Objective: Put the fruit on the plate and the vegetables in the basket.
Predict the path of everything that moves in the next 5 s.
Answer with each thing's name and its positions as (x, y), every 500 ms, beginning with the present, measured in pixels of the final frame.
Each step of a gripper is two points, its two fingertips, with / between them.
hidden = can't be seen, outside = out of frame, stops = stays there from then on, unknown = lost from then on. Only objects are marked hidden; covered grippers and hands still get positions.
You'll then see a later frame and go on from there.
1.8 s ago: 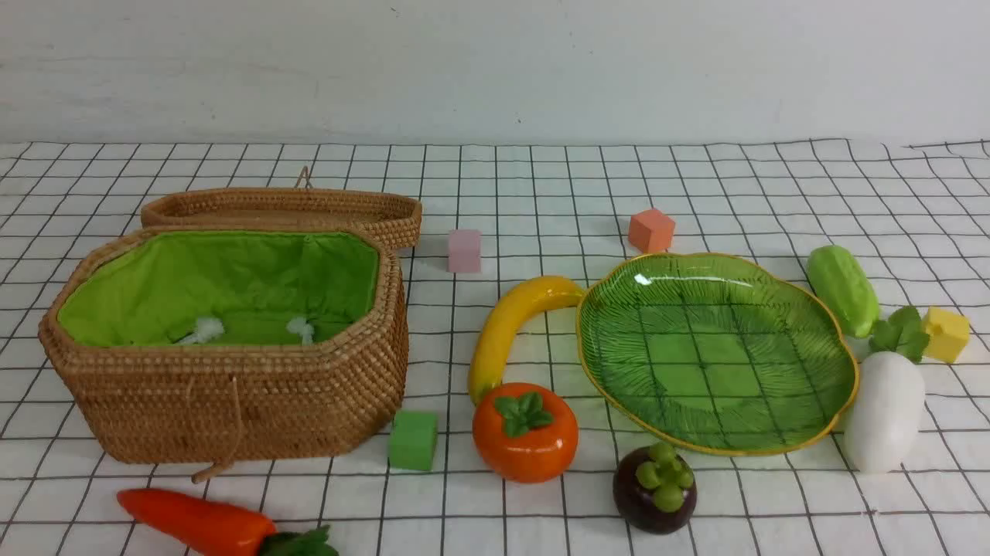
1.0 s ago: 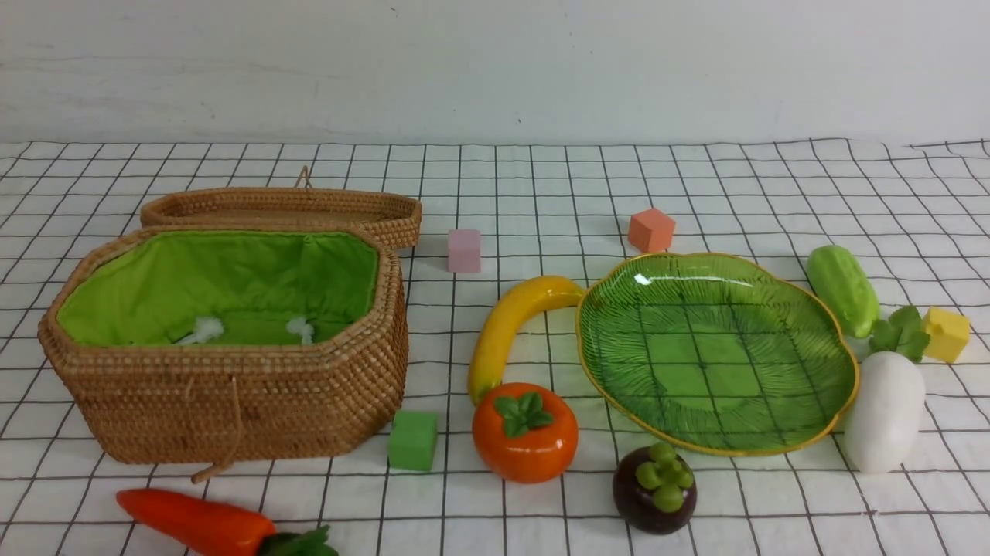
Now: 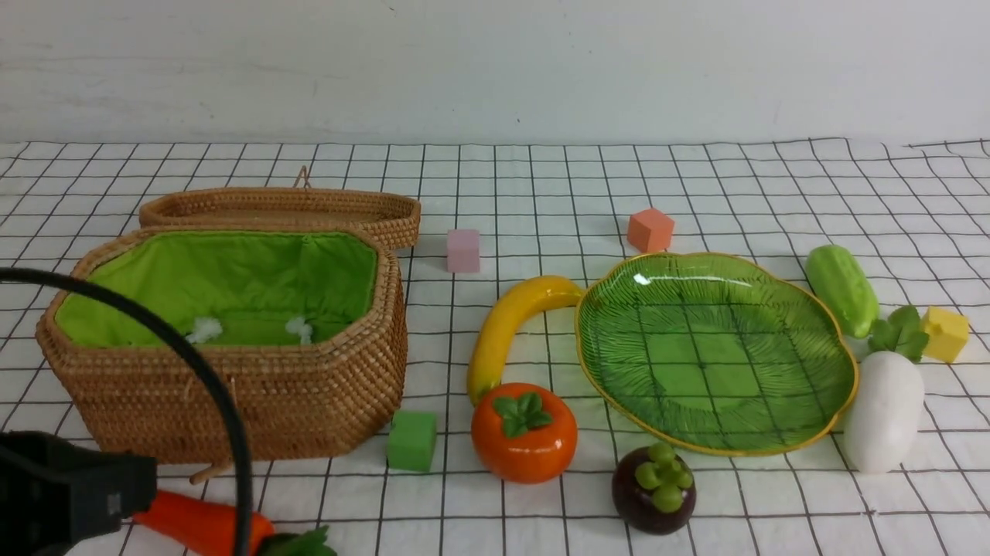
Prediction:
orange carrot: (220, 525) (220, 525) (220, 525) (220, 525) (220, 525) (217, 532) (204, 463) (180, 274) (270, 316) hidden (285, 334)
robot's left gripper: (142, 484)/(142, 484) (205, 531)/(205, 531) outside (213, 554)/outside (257, 471)/outside (244, 527)/outside (253, 443)/(251, 506) (203, 222)/(221, 276) (211, 224)/(259, 297) (474, 413)/(474, 413) (530, 406)/(554, 484)

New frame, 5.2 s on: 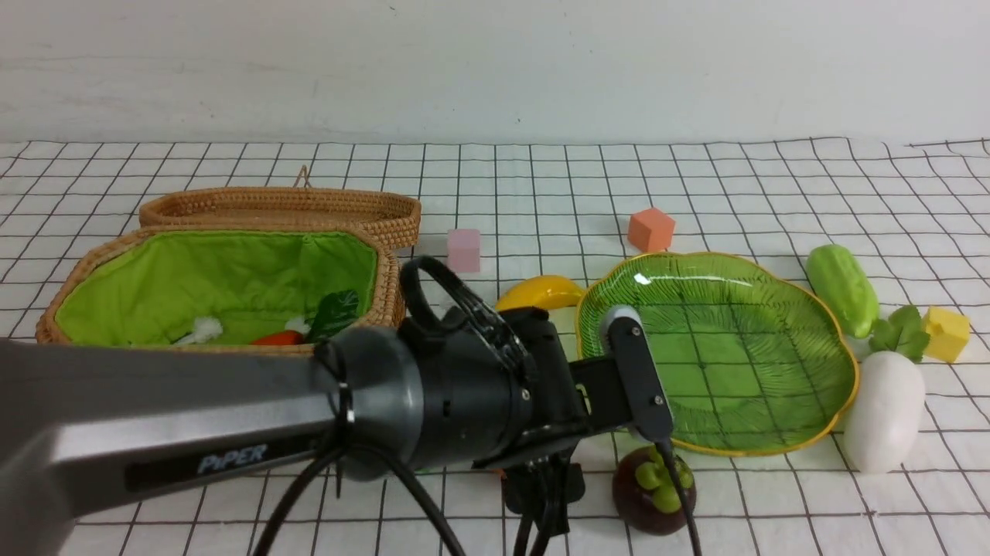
orange persimmon: (524, 432) hidden hidden hidden (749, 392) (731, 381) (702, 381) (691, 380) stops
yellow banana: (512, 323) (506, 323) hidden hidden (506, 323) (506, 323) (506, 323) (508, 307) (512, 269) (667, 213) (705, 290)
robot's left gripper: (530, 402)/(548, 475) (530, 400)/(548, 460) (591, 332)/(619, 398) (691, 292)/(725, 343) (669, 276)/(729, 342) (543, 307)/(544, 307) (479, 308)/(528, 345) (473, 328)/(505, 353) (477, 282)/(506, 299) (609, 231)/(642, 249) (650, 283)/(679, 315)

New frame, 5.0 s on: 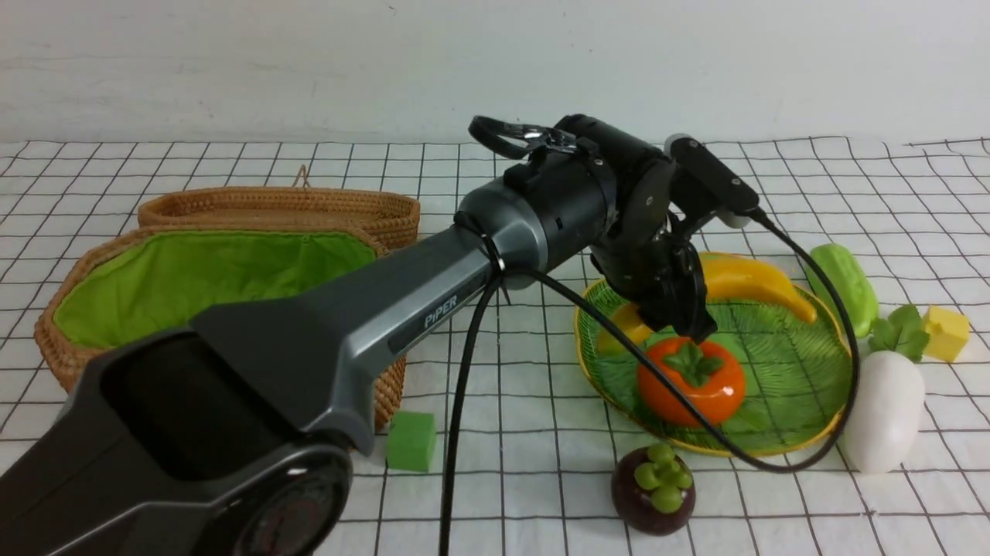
yellow banana: (705, 290) (704, 301) (703, 312) (702, 323) stops
purple mangosteen: (654, 490) (654, 490) (654, 490) (654, 490) (654, 490) (654, 490) (654, 490) hidden hidden (784, 355) (784, 365)
robot's left gripper: (650, 283)/(679, 315) (616, 141)/(655, 158) (303, 113)/(303, 113) outside outside outside outside outside (198, 525)/(198, 525) (187, 485)/(187, 485) (194, 507)/(194, 507)
robot's right gripper: outside outside outside (747, 488)/(748, 487) (684, 489)/(725, 481) (607, 499)/(693, 493) (606, 511)/(684, 505) (609, 515)/(677, 507) (678, 405)/(752, 400) (742, 356)/(822, 361) (899, 334)/(978, 350)

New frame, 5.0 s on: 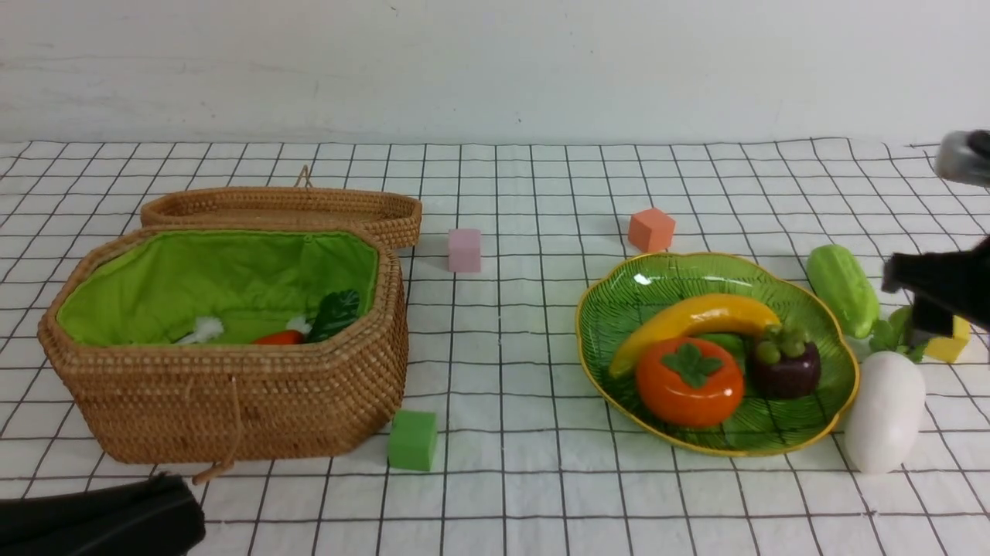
white radish with green leaves: (888, 395) (888, 395) (917, 405) (917, 409) (763, 175) (247, 181) (210, 267) (243, 309) stops
light green gourd: (843, 289) (843, 289) (843, 289) (843, 289) (843, 289) hidden (843, 289) (843, 289) (843, 289) (849, 284) (867, 269)
robot's left gripper: (194, 507)/(194, 507) (205, 550)/(205, 550) outside outside (139, 475)/(139, 475) outside (4, 370)/(4, 370) (73, 361)/(73, 361) (99, 393)/(99, 393) stops
robot's right gripper: (899, 334)/(978, 350) (866, 381)/(939, 416) (884, 402)/(959, 434) (868, 433)/(935, 455) (705, 223)/(768, 226) (196, 237)/(253, 191) (197, 271)/(257, 209) (752, 62)/(756, 60) (853, 242)/(906, 258) (811, 284)/(863, 299) (823, 289)/(867, 300)

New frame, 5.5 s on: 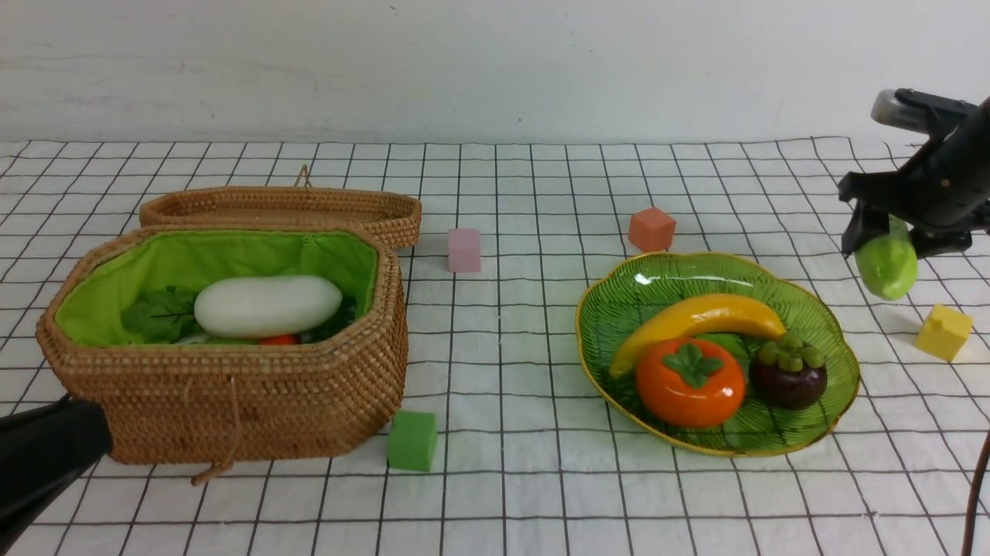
light green gourd: (885, 253) (886, 256) (877, 256) (671, 141) (493, 182) (316, 223) (245, 238) hidden hidden hidden hidden
robot's left gripper: (98, 422)/(99, 422) (98, 422)/(99, 423) (98, 422)/(99, 423) (67, 419)/(69, 420) (59, 426)/(62, 427) (52, 437)/(56, 439) (52, 437)/(56, 439) (51, 437)/(57, 439) (63, 415)/(69, 417) outside (25, 526)/(25, 526)
robot's right gripper: (844, 246)/(892, 256) (845, 250)/(892, 260) (836, 251)/(883, 261) (627, 129)/(666, 131) (252, 133)/(304, 112) (205, 214)/(252, 191) (196, 225)/(242, 201) (196, 239)/(256, 202) (468, 174)/(478, 170) (823, 197)/(826, 196) outside

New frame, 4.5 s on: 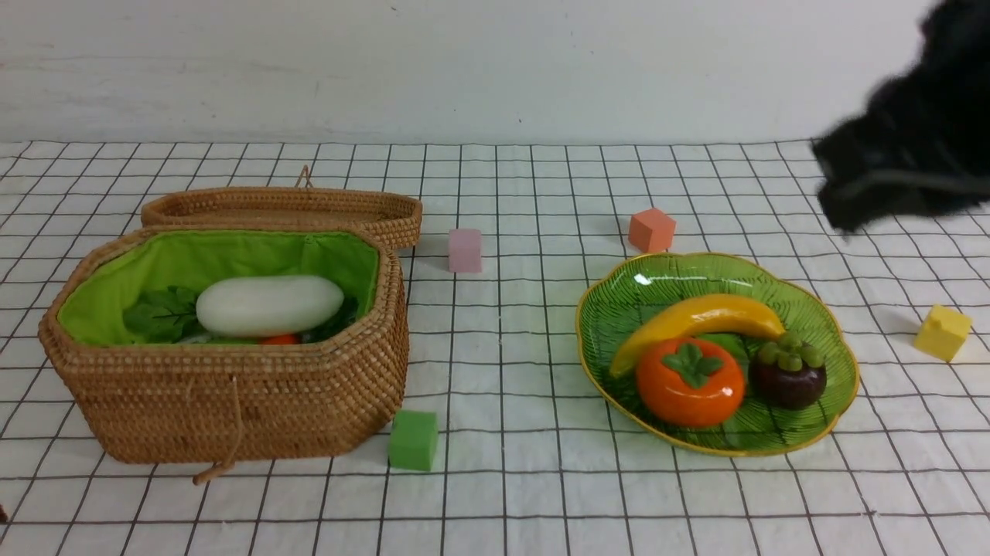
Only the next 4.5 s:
robot's left gripper: outside (25, 526)/(25, 526) (25, 526)/(25, 526) (26, 526)/(27, 527) (27, 527)/(28, 527) (26, 526)/(28, 528) (38, 528)/(39, 528) outside stops
robot's right gripper: (823, 197)/(826, 196) outside outside outside outside stops

